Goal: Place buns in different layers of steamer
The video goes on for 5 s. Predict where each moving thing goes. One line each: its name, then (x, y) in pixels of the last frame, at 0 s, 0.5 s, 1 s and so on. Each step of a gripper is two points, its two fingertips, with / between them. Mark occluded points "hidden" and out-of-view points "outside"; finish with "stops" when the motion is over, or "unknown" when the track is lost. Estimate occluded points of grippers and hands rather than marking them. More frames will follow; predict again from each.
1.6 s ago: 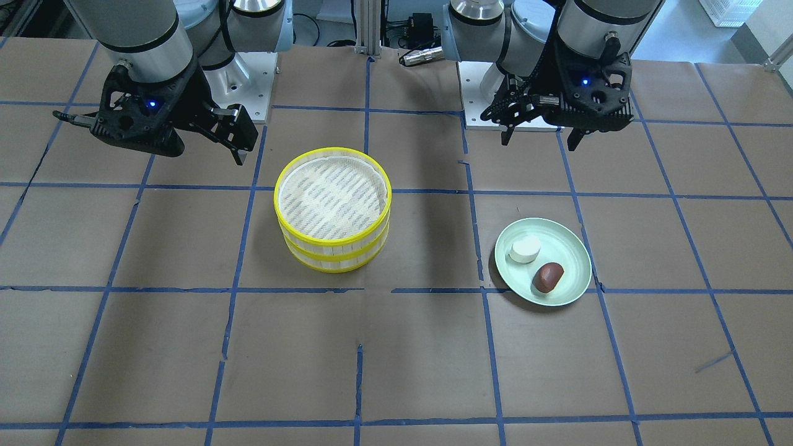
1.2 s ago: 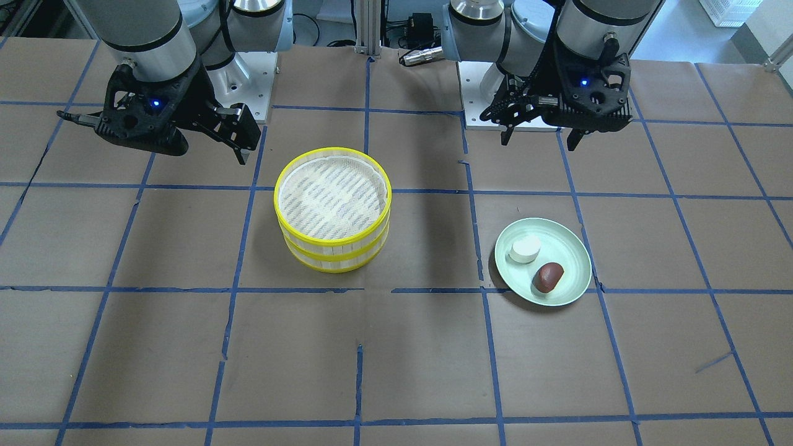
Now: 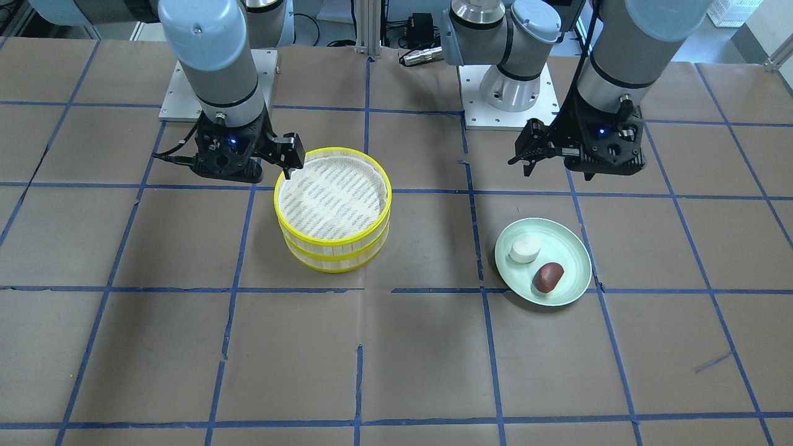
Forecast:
yellow-rimmed steamer layer: (332, 204) (332, 204) (332, 204) (330, 203) (305, 192) (280, 181) (253, 170) (218, 161) (188, 152) stops
robot's left gripper: (581, 174)/(526, 170) (586, 200)/(535, 196) (583, 204)/(533, 201) (583, 205)/(533, 201) (584, 205)/(534, 202) (584, 208)/(534, 205) (582, 228)/(535, 226) (586, 275)/(544, 280) (559, 256)/(525, 269) (539, 249)/(511, 265) (530, 249)/(513, 260)
robot's right gripper: (285, 173)/(233, 167) (295, 183)/(249, 179) (294, 190)/(253, 188) (283, 194)/(265, 193) (266, 192)/(262, 192) (251, 182)/(247, 181) (179, 158)/(174, 158) (130, 144)/(125, 144) (121, 139)/(116, 138) stops

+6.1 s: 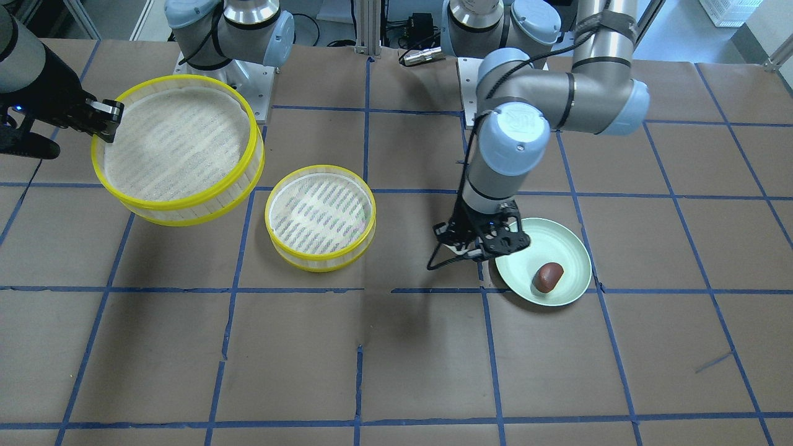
yellow-rimmed steamer layer: (178, 150) (178, 150) (181, 150) (195, 152) (248, 173) (305, 197) (312, 202) (313, 202) stops
robot's left gripper: (461, 245)/(458, 246) (357, 210)/(354, 210) (345, 202)/(326, 203) (426, 231)/(385, 240) (530, 267)/(488, 273) (579, 284)/(536, 285) stops
robot's right gripper: (111, 136)/(105, 135) (111, 136)/(105, 135) (110, 136)/(105, 136) (127, 137)/(122, 136) (198, 156)/(193, 155) (251, 178)/(247, 177) (260, 185)/(256, 184) (262, 186)/(258, 185) (265, 184)/(261, 183) stops

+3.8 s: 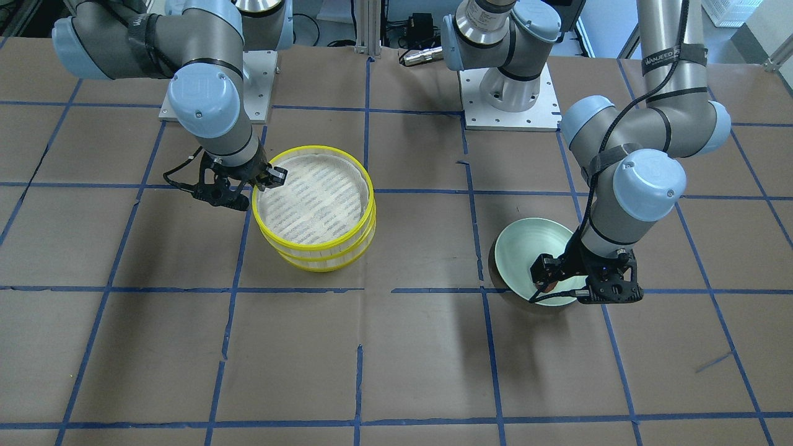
brown bun: (548, 276) (548, 276) (548, 276) (548, 276) (548, 276) (548, 276) (550, 276) (555, 274) (560, 273) (503, 253) (401, 221)
robot's left gripper: (584, 286)/(541, 287) (584, 286)/(541, 287) (584, 286)/(540, 287) (587, 287)/(543, 288) (602, 285)/(552, 284) (595, 278)/(546, 277) (563, 278)/(522, 276) (556, 277)/(525, 275) (558, 274)/(551, 274) (522, 259)/(517, 258) (376, 217)/(371, 216)
robot's right gripper: (262, 185)/(259, 184) (268, 183)/(264, 182) (268, 183)/(263, 182) (274, 188)/(247, 182) (247, 180)/(195, 172) (207, 152)/(146, 144) (196, 162)/(130, 155) (193, 163)/(127, 156) (193, 163)/(128, 156) (193, 164)/(127, 157) (181, 164)/(116, 156)

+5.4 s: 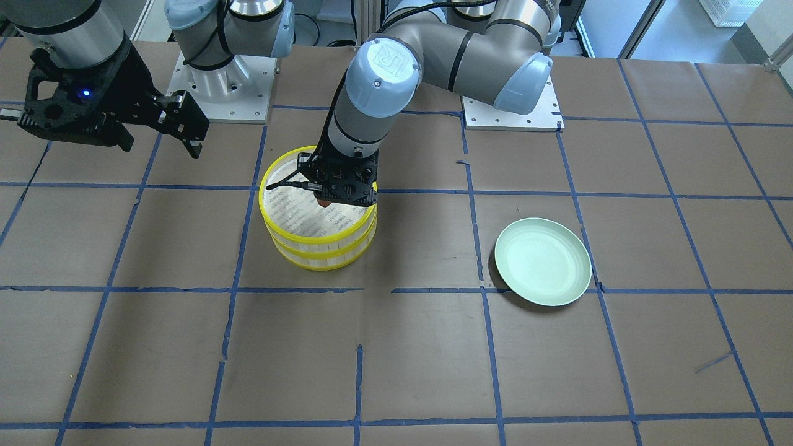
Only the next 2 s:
brown bun: (326, 197) hidden hidden (312, 186) (314, 185)
robot's left gripper: (329, 190)/(325, 189) (337, 184)/(312, 181) (417, 186)/(365, 186) (530, 170)/(473, 169) (575, 168)/(514, 169)

